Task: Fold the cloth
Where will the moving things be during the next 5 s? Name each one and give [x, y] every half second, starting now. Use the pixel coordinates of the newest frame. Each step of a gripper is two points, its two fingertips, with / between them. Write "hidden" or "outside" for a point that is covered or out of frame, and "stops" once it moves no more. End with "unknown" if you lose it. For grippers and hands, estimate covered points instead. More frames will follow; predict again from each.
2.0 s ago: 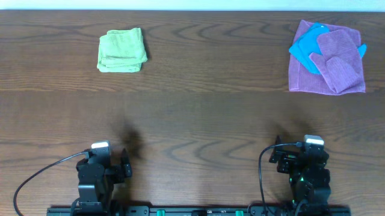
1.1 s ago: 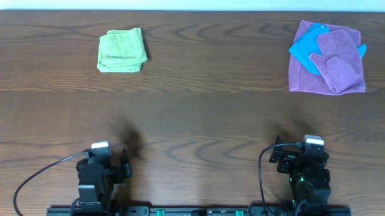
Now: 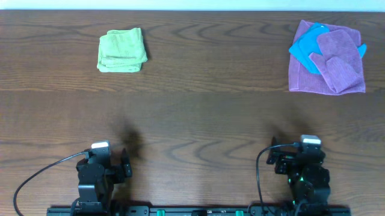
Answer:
small purple cloth: [337, 61] [337, 61] [337, 61] [337, 61] [337, 61] [337, 61] [337, 61] [337, 61] [337, 61] [318, 58] [253, 54]
robot's right gripper: [273, 139]/[305, 142] [274, 131]/[305, 134] [299, 107]/[332, 122] [324, 84]/[353, 104] [318, 83]/[348, 92] [327, 61]/[356, 66] [324, 51]/[349, 56] [324, 61]/[337, 63] [330, 68]/[330, 68] [326, 48]/[326, 48] [247, 31]/[247, 31]

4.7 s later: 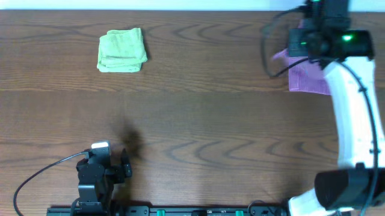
small purple cloth: [306, 56] [217, 52] [212, 70] [227, 93] [230, 87] [233, 78] [233, 68] [232, 63] stops
robot's right gripper: [296, 41]/[296, 41] [226, 23]/[226, 23] [231, 44]/[231, 44] [229, 83]/[229, 83] [242, 67]/[242, 67] [263, 38]/[263, 38] [258, 31]/[277, 40] [250, 24]/[272, 34] [245, 21]/[280, 21] [260, 60]/[285, 65] [244, 72]/[257, 77]

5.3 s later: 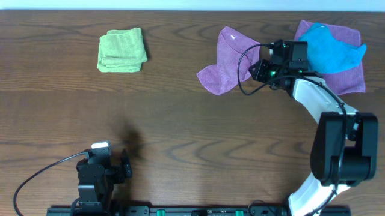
small purple cloth: [232, 62] [232, 62] [232, 62] [235, 65] [246, 79] [230, 86] [214, 93] [212, 103] stops
robot's left gripper: [95, 154]/[124, 151] [95, 154]/[124, 151] [95, 154]/[124, 151] [95, 154]/[124, 151] [95, 154]/[124, 151] [95, 154]/[124, 151] [95, 154]/[124, 151] [95, 154]/[124, 151] [95, 154]/[124, 151] [95, 154]/[124, 151] [117, 144]/[141, 142]
robot's right gripper: [250, 69]/[255, 70] [245, 65]/[264, 72] [246, 65]/[260, 70] [251, 71]/[251, 71] [260, 66]/[260, 66] [219, 57]/[219, 57] [228, 102]/[228, 102] [230, 128]/[245, 128] [222, 130]/[248, 128] stops

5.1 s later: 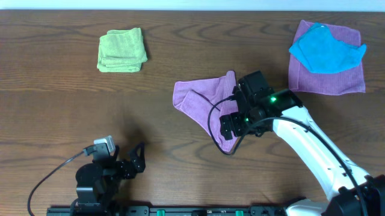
small purple cloth: [212, 106] [212, 106] [212, 106] [212, 106] [212, 106] [212, 106] [212, 106] [212, 106] [213, 106] [217, 106] [221, 107]
robot's left gripper: [119, 146]/[142, 144] [124, 140]/[146, 138] [126, 139]/[152, 137] [158, 115]/[182, 116] [175, 112]/[198, 111] [178, 106]/[201, 101] [190, 105]/[195, 104] [184, 107]/[199, 103] [179, 108]/[199, 103] [191, 110]/[206, 108] [198, 112]/[198, 111]
robot's right gripper: [222, 133]/[249, 127] [223, 139]/[251, 134] [223, 140]/[251, 135] [220, 117]/[248, 116] [236, 107]/[263, 109] [239, 105]/[266, 108] [239, 105]/[266, 107] [239, 106]/[266, 109] stops

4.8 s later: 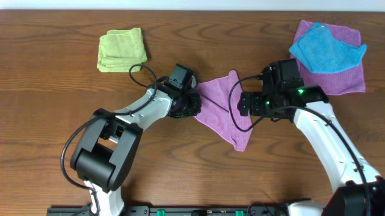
small purple cloth: [222, 107] [219, 107] [219, 107] [219, 107] [219, 107] [219, 107] [219, 107] [214, 104] [208, 95] [203, 92] [201, 90]
robot's left gripper: [198, 111]/[199, 111] [194, 112]/[194, 112] [194, 112]/[194, 112] [194, 111]/[194, 111] [194, 111]/[194, 111] [195, 110]/[195, 110] [195, 110]/[195, 110] [193, 112]/[193, 111] [180, 87]/[180, 87] [170, 95]/[171, 95] [170, 89]/[171, 89]
robot's right gripper: [239, 106]/[266, 109] [235, 123]/[263, 123] [221, 147]/[243, 141] [226, 151]/[245, 146] [224, 145]/[241, 141] [221, 147]/[238, 141] [230, 144]/[230, 144] [235, 126]/[235, 126] [242, 93]/[242, 93] [256, 68]/[256, 68] [250, 67]/[250, 67]

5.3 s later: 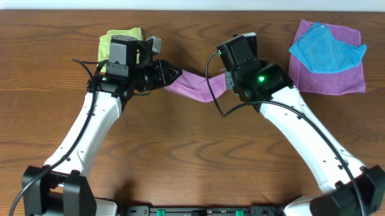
small purple cloth: [201, 85] [207, 91] [207, 91] [207, 91] [209, 89] [210, 89] [211, 88] [212, 88] [210, 87] [207, 84] [206, 82]
robot's left gripper: [177, 73]/[181, 71] [166, 101]/[182, 95] [189, 100]/[203, 97] [193, 99]/[205, 94] [192, 98]/[204, 93] [194, 94]/[204, 88] [195, 85]/[203, 80] [200, 90]/[204, 87] [200, 88]/[201, 87] [186, 62]/[187, 62] [186, 60]/[186, 60]

